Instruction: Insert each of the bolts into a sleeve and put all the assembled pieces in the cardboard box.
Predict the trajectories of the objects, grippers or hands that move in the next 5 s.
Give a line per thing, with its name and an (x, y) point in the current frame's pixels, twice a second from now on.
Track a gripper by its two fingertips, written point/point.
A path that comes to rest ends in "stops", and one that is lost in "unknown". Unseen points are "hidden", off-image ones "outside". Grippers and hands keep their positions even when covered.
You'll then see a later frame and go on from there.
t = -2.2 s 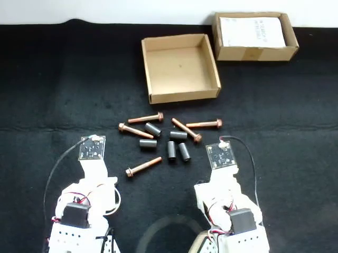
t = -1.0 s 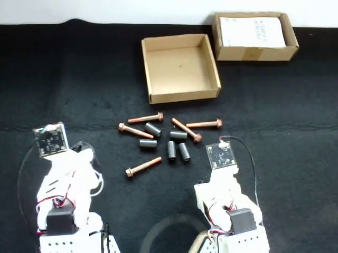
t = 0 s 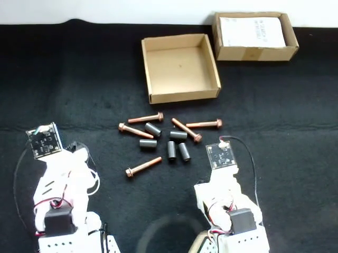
left gripper: (73, 141)/(77, 141) (71, 138)/(74, 138) (66, 120)/(69, 120) (65, 111)/(68, 111) (82, 127)/(86, 127) (97, 148)/(101, 148) (85, 144)/(89, 144) (84, 147)/(89, 146) (86, 151)/(91, 151) (89, 151)/(97, 152) (93, 151)/(107, 152)
right gripper: (200, 181)/(204, 181) (200, 181)/(204, 181) (200, 181)/(204, 181) (200, 181)/(204, 181) (200, 181)/(204, 181) (200, 181)/(204, 181) (198, 176)/(204, 175) (202, 143)/(210, 143) (211, 117)/(224, 116) (205, 120)/(223, 117) (191, 134)/(210, 130)

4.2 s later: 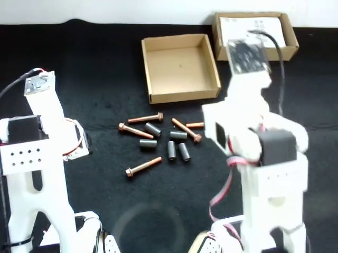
copper flange bolt: (144, 167) (144, 167) (144, 167) (144, 167) (136, 168) (135, 168) (135, 168) (135, 168) (135, 168) (135, 168) hidden
black cylindrical sleeve: (184, 152) (182, 153) (180, 155) (178, 156) (169, 162) (167, 163) hidden hidden hidden hidden hidden
black cylindrical sleeve: (172, 150) (169, 151) (167, 151) (165, 151) (156, 153) hidden hidden (157, 153) (157, 153) (157, 153) hidden
left gripper: (86, 151)/(91, 151) (90, 151)/(101, 152) (95, 151)/(110, 152) (99, 150)/(120, 153) (99, 150)/(120, 153) (95, 151)/(117, 155) (89, 151)/(111, 157) (87, 167)/(108, 170) (84, 167)/(106, 171) (100, 168)/(119, 176) (116, 183)/(133, 194)
right gripper: (214, 112)/(231, 110) (200, 126)/(218, 122) (185, 139)/(205, 135) (171, 152)/(192, 148) (160, 158)/(181, 151) (159, 162)/(177, 154) (160, 163)/(173, 157) (163, 160)/(174, 154) (172, 135)/(183, 131) (207, 123)/(218, 121) (232, 119)/(243, 119)

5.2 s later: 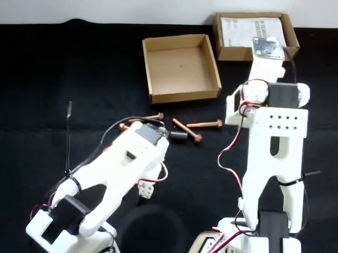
copper flange bolt: hidden hidden hidden hidden hidden (129, 147) (129, 149) (129, 149) (129, 149) (134, 134) (134, 136)
copper flange bolt: (136, 131) hidden hidden hidden hidden (137, 124) stops
left gripper: (123, 193)/(139, 206) (120, 189)/(135, 199) (117, 184)/(131, 192) (115, 177)/(128, 183) (116, 161)/(125, 171) (117, 147)/(123, 160) (118, 142)/(121, 156) (117, 146)/(122, 161) (123, 138)/(119, 153) (128, 131)/(117, 151) (129, 122)/(119, 141)
right gripper: (239, 120)/(250, 121) (237, 121)/(248, 122) (236, 122)/(247, 123) (234, 123)/(245, 123) (231, 124)/(242, 124) (228, 125)/(240, 125) (227, 127)/(238, 127) (227, 126)/(238, 126) (223, 130)/(234, 129) (215, 132)/(226, 131) (213, 133)/(224, 132)

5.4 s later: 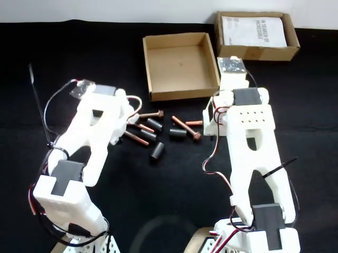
copper flange bolt: (134, 136) (129, 137) (126, 141) (126, 148) (126, 148) (126, 148) (118, 138) (111, 127) (103, 118) (95, 110) (88, 103)
copper flange bolt: (138, 125) (134, 130) (133, 132) (135, 130) stops
black cylindrical sleeve: (157, 151) (161, 152) (164, 154) (166, 155) stops
black cylindrical sleeve: (148, 135) (148, 144) (146, 155) (140, 170) stops
left gripper: (129, 123)/(119, 142) (129, 124)/(119, 140) (128, 127)/(118, 141) (125, 133)/(116, 147) (124, 136)/(115, 148) (123, 139)/(115, 149) (114, 126)/(112, 133) (105, 113)/(110, 116) (96, 103)/(106, 102) (85, 99)/(97, 98) (74, 96)/(87, 94)
right gripper: (213, 133)/(224, 132) (213, 133)/(224, 132) (213, 133)/(224, 132) (213, 133)/(224, 132) (213, 133)/(224, 132) (213, 133)/(224, 132) (214, 125)/(226, 124) (216, 117)/(227, 116) (213, 112)/(225, 110) (194, 119)/(207, 117) (174, 127)/(189, 124)

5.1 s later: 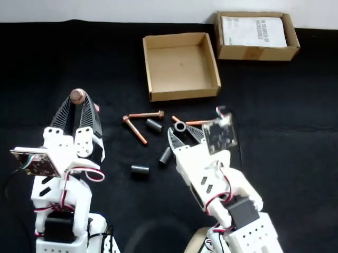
copper flange bolt: (86, 101) (143, 109) (162, 105) (172, 99) (182, 104) (189, 113) (189, 115) (188, 116) (186, 120) (189, 124) (193, 128)
left gripper: (71, 95)/(85, 93) (129, 101)/(144, 101) (149, 96)/(163, 96) (160, 89)/(174, 89) (175, 90)/(189, 95) (186, 101)/(199, 108) (186, 103)/(198, 110) (185, 103)/(197, 111) (183, 107)/(195, 116) (173, 118)/(184, 125) (159, 133)/(168, 138)
right gripper: (171, 128)/(186, 125) (168, 130)/(183, 127) (170, 129)/(185, 126) (173, 126)/(188, 124) (174, 127)/(189, 125) (174, 127)/(189, 125) (174, 127)/(189, 126) (174, 127)/(189, 125) (175, 127)/(189, 125) (178, 128)/(193, 127) (183, 131)/(199, 129)

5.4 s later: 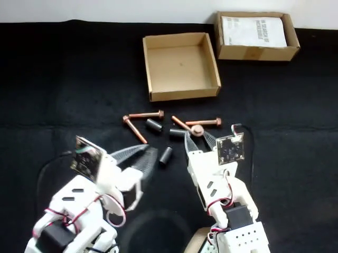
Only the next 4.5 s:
copper flange bolt: (197, 132) (203, 119) (205, 100) hidden hidden hidden hidden hidden hidden hidden
black cylindrical sleeve: (197, 134) (203, 121) (205, 102) hidden hidden hidden hidden hidden hidden hidden
left gripper: (147, 145)/(155, 149) (102, 154)/(108, 156) (67, 159)/(71, 161) (66, 157)/(70, 158) stops
right gripper: (187, 132)/(203, 131) (193, 120)/(209, 118) (196, 102)/(211, 100) (187, 66)/(200, 64) (185, 59)/(198, 57) (185, 57)/(201, 55) (184, 63)/(201, 61) (177, 88)/(194, 85) (169, 113)/(187, 109) (168, 127)/(187, 124)

